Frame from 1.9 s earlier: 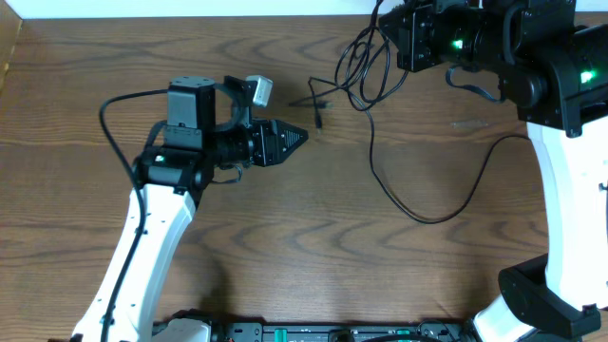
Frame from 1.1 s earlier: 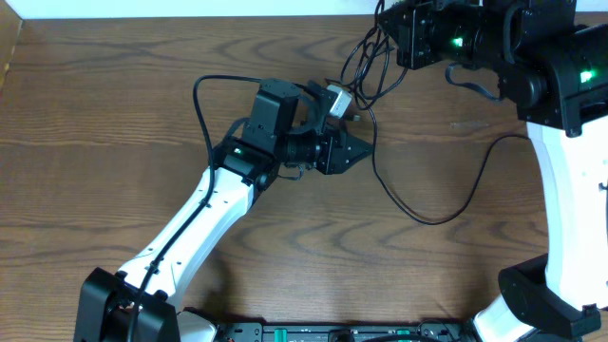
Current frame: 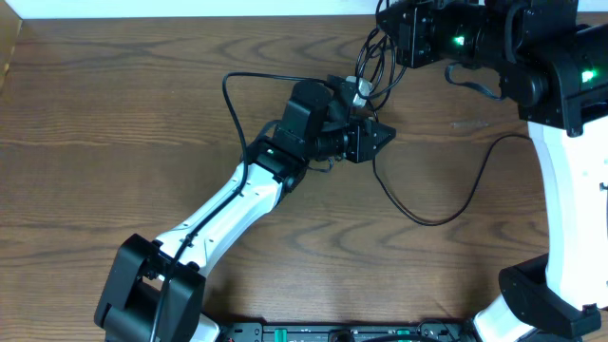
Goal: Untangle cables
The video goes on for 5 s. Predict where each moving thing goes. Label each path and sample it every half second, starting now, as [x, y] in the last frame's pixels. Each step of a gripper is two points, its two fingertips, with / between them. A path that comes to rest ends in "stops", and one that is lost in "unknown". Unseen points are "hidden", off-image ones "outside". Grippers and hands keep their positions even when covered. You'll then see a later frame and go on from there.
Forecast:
black USB cable: [410, 171] [408, 172] [380, 173] [329, 174] [279, 175] [261, 174] [280, 171] [300, 168] [307, 168] [313, 169] [317, 170]
coiled black cable: [378, 59] [379, 61] [404, 65] [459, 71] [514, 77] [543, 80] hidden hidden hidden hidden [584, 184]
robot's left gripper: [380, 126]/[395, 132] [389, 135]/[390, 136] [327, 137]/[329, 137] [235, 103]/[237, 103] [164, 101]/[165, 100] [195, 100]/[197, 99] [235, 104]/[237, 104] [262, 110]/[264, 110] [295, 122]/[297, 122] [298, 123]/[300, 124] [299, 126]/[301, 127]
robot's right gripper: [385, 22]/[385, 22] [384, 23]/[384, 23] [421, 34]/[421, 34] [547, 40]/[547, 40] [585, 48]/[585, 48] [576, 44]/[576, 44] outside outside outside outside outside

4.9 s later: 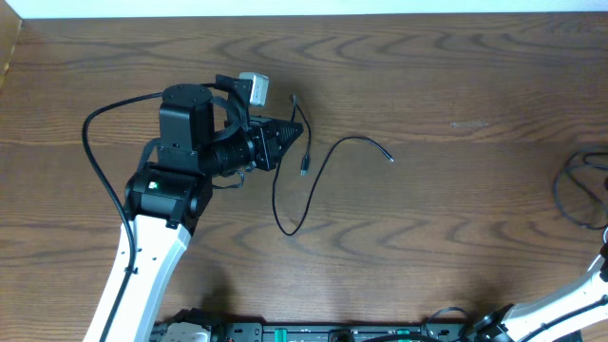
black USB cable: [317, 169] [318, 171] [318, 173] [318, 175] [324, 179] [329, 183] [311, 180] [300, 171] stops
robot's left gripper: [299, 126]/[301, 127] [299, 128]/[301, 129] [298, 129]/[300, 129] [296, 133]/[298, 134] [307, 138]/[309, 139] [334, 128]/[339, 130] [327, 96]/[332, 98] [244, 79]/[248, 78] [247, 90]/[251, 89] [252, 96]/[256, 96] [223, 103]/[228, 101]
robot's right gripper: outside outside outside [531, 67]/[602, 78] [457, 130]/[508, 134] [382, 158]/[420, 144] [357, 179]/[388, 155] [319, 209]/[343, 182] [304, 239]/[318, 205] [292, 229]/[305, 193] [276, 229]/[289, 193]

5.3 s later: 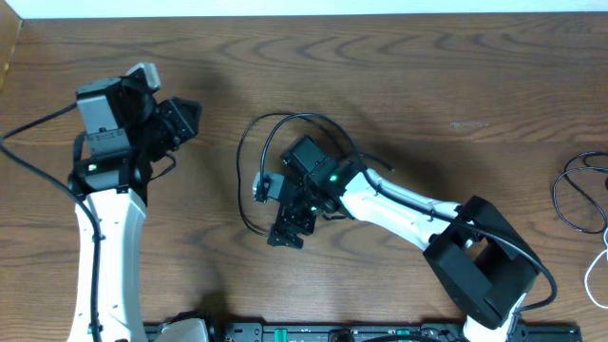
black USB cable: [300, 171] [300, 171] [300, 171] [300, 171] [300, 171] [305, 169] [333, 151] [371, 119] [409, 87] [455, 64] [533, 91]
robot's left gripper: [193, 108]/[198, 106] [195, 111]/[200, 108] [199, 110]/[203, 108] [199, 110]/[203, 108] [199, 114]/[204, 111] [200, 118]/[204, 115] [199, 117]/[204, 114] [199, 117]/[204, 115] [200, 119]/[204, 117] [206, 125]/[210, 123] [207, 127]/[211, 125]
robot's right gripper: [270, 240]/[281, 202] [276, 248]/[286, 211] [284, 252]/[291, 211] [284, 239]/[289, 204] [264, 247]/[267, 217] [265, 231]/[265, 231] [292, 204]/[292, 204] [328, 145]/[328, 145] [411, 14]/[411, 14] outside outside

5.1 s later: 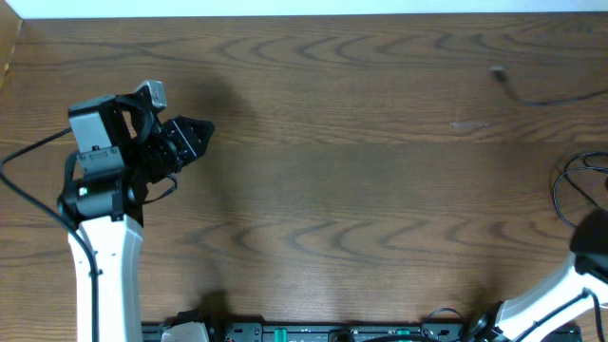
black USB cable: [549, 97] hidden [594, 155] [573, 171] [573, 175] [569, 148] [567, 138] stops
robot's left gripper: [206, 127]/[211, 125] [213, 135]/[218, 133] [235, 151]/[241, 151] [249, 174]/[255, 175] [248, 175]/[254, 175] [246, 178]/[253, 179] [236, 174]/[242, 174] [208, 158]/[215, 158] [201, 154]/[208, 153] [200, 174]/[207, 174] [192, 201]/[199, 200]
robot's right gripper: outside outside outside outside outside outside outside outside [536, 112]/[594, 134] [500, 178]/[560, 193] [473, 186]/[530, 192]

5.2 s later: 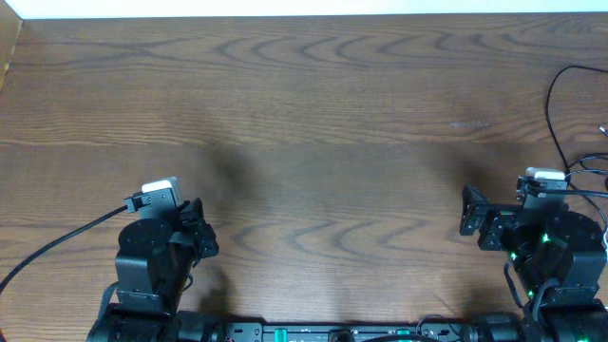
robot's left gripper: [192, 202]/[199, 201] [189, 203]/[200, 201] [145, 202]/[190, 195] [174, 190]/[230, 194] [178, 190]/[233, 195] [178, 192]/[233, 196] [178, 192]/[233, 196] [178, 192]/[233, 196] [178, 192]/[233, 196] [179, 198]/[234, 203] [170, 198]/[227, 201]
robot's right gripper: [467, 187]/[524, 192] [472, 186]/[531, 192] [475, 183]/[534, 189] [475, 183]/[534, 190] [475, 185]/[533, 191] [472, 196]/[530, 203] [470, 208]/[528, 215] stops

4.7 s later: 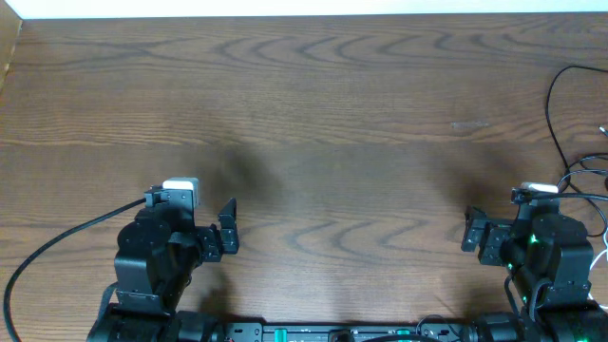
robot's left gripper: [179, 198]/[234, 202] [163, 201]/[222, 204] [144, 229]/[205, 227] [142, 239]/[204, 237] [152, 231]/[210, 229] [161, 219]/[216, 217] [170, 215]/[222, 213] [173, 196]/[225, 195] stops

